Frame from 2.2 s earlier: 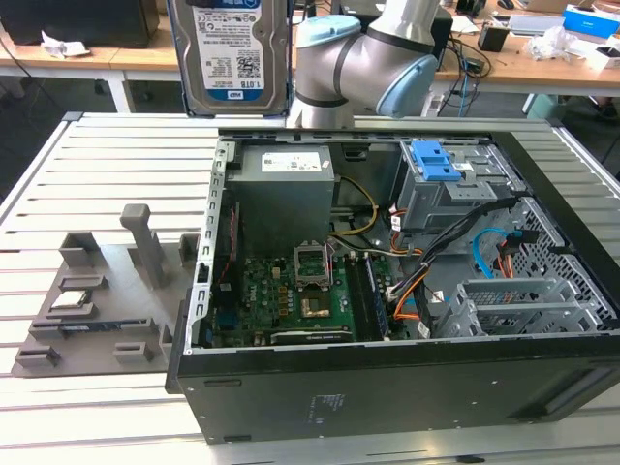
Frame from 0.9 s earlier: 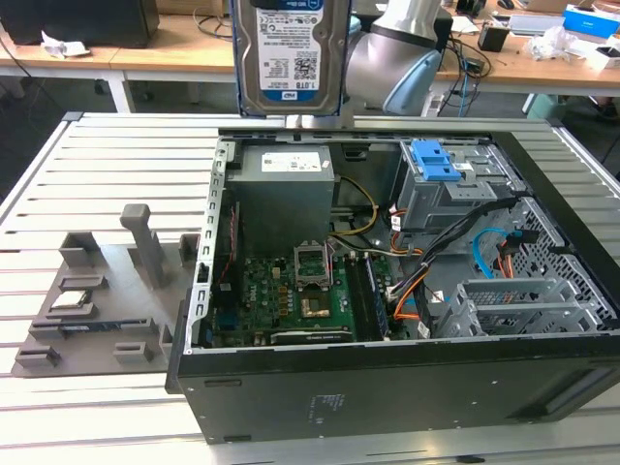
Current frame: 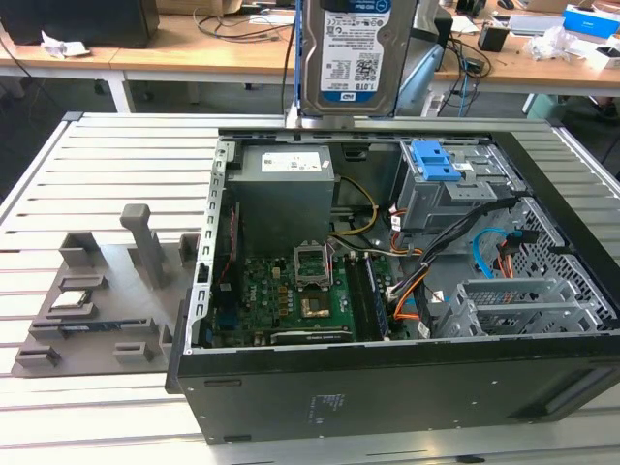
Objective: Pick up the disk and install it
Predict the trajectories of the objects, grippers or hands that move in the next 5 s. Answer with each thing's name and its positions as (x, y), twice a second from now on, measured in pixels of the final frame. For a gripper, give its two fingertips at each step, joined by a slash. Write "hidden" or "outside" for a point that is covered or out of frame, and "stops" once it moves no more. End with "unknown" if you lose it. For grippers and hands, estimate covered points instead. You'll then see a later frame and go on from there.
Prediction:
hard disk in blue caddy: (355, 41) (376, 41) (405, 42) (424, 43) (443, 43) (462, 43) (482, 44) (502, 44) (522, 45) (538, 46) (540, 46)
gripper: outside/(336, 6) outside/(360, 7) outside/(392, 8) (409, 0)/(416, 9) (426, 1)/(435, 10) (445, 2)/(455, 11) (467, 3)/(478, 12) (485, 4)/(497, 12) (508, 5)/(520, 14) (527, 6)/(540, 14) (529, 6)/(542, 15)

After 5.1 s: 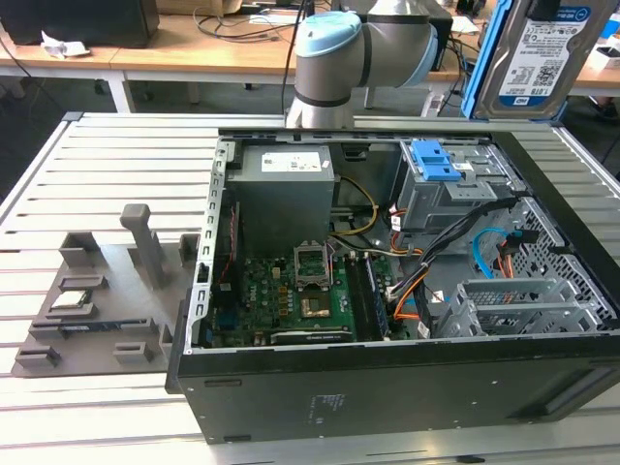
hard disk in blue caddy: (541, 46) (541, 46) (538, 44) (538, 44) (540, 47) (542, 50) (543, 53) (547, 59) (551, 64) (556, 69) (561, 74)
gripper: (529, 6)/(543, 15) (530, 6)/(542, 15) (528, 3)/(538, 13) (528, 3)/(538, 14) (529, 6)/(540, 16) (531, 9)/(542, 20) (533, 12)/(544, 23) (537, 16)/(548, 27) (541, 21)/(553, 33) (544, 24)/(557, 37) (549, 28)/(562, 41)

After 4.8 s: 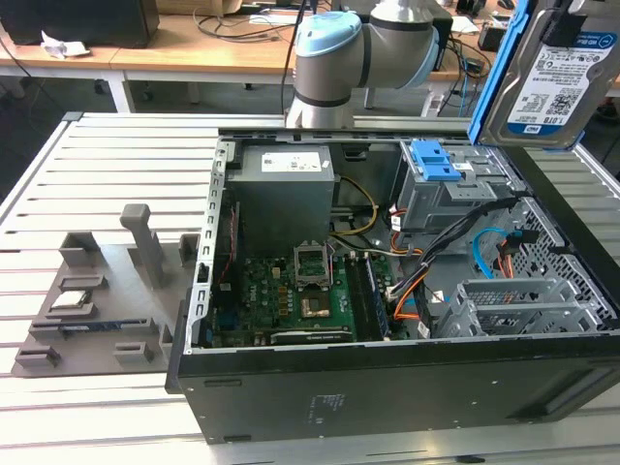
hard disk in blue caddy: (559, 72) (565, 78) (571, 84) (575, 90) (581, 97) (585, 101) (591, 108) (597, 115) (602, 123) (606, 128) (611, 134)
gripper: (548, 27)/(561, 40) (553, 32)/(566, 45) (558, 37)/(572, 51) (563, 41)/(578, 56) (570, 47)/(585, 63) (576, 53)/(592, 69) (581, 57)/(598, 74) (588, 64)/(606, 82) (594, 70)/(612, 88) (598, 74)/(618, 93) (603, 78)/outside

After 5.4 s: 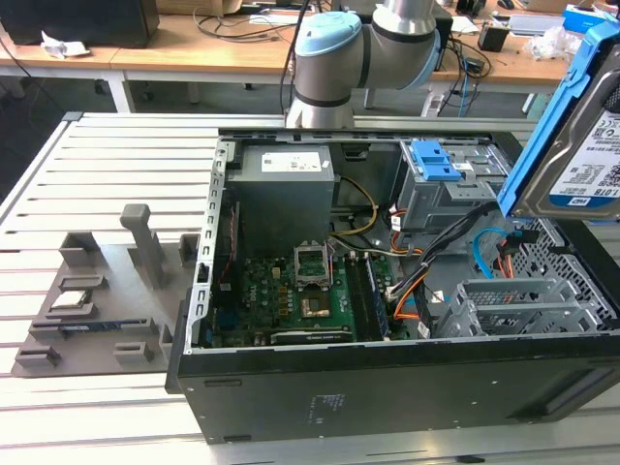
hard disk in blue caddy: (614, 139) (611, 150) (608, 162) (605, 173) (601, 178) (593, 181) (590, 183) (587, 186) (585, 189) (582, 192) (580, 194)
gripper: (607, 83)/outside (612, 91)/outside (611, 105)/outside (598, 125)/(617, 148) (592, 134)/(610, 157) (583, 138)/(601, 161) (581, 140)/(599, 163) (579, 143)/(596, 166) (576, 147)/(593, 170) (574, 150)/(591, 173) (571, 153)/(588, 177)

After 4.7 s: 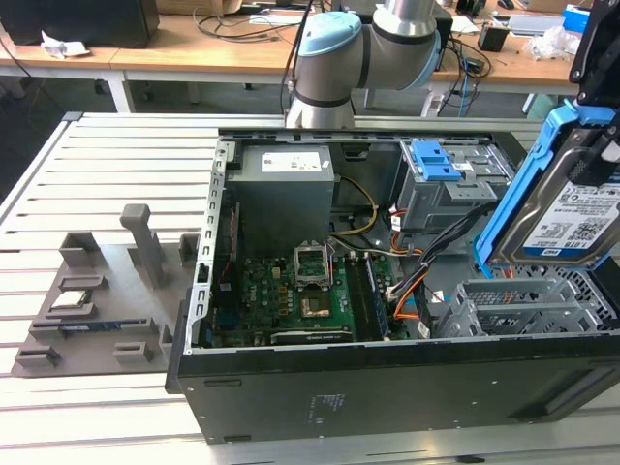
hard disk in blue caddy: (581, 193) (579, 196) (577, 198) (576, 200) (576, 200) (576, 201) (575, 203) (572, 208) (569, 214) (565, 220) (562, 225)
gripper: (573, 151)/(590, 174) (570, 156)/(586, 179) (568, 159)/(584, 183) (568, 159)/(584, 183) (568, 159)/(584, 183) (567, 160)/(585, 184) (566, 163)/(583, 186) (564, 165)/(581, 189) (559, 174)/(575, 197) (554, 180)/(570, 204) (552, 187)/(568, 210)

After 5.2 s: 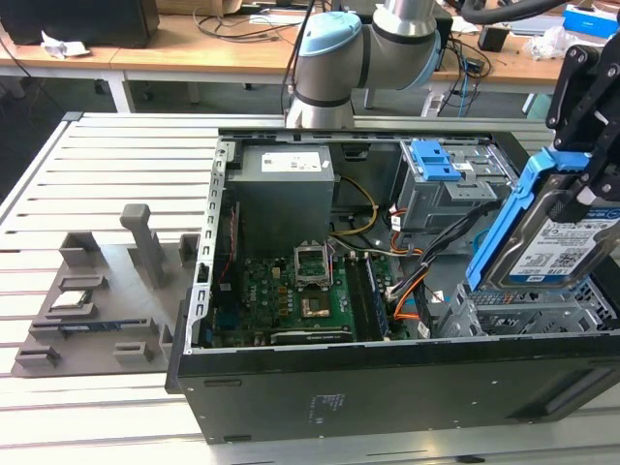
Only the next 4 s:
hard disk in blue caddy: (561, 228) (556, 236) (551, 244) (546, 252) (540, 261) (535, 270) (532, 273) (525, 283) (500, 322)
gripper: (553, 189)/(568, 212) (552, 196)/(567, 219) (548, 201)/(563, 225) (538, 217)/(552, 241) (532, 226)/(545, 249) (526, 234)/(539, 257) (523, 239)/(535, 262) stops

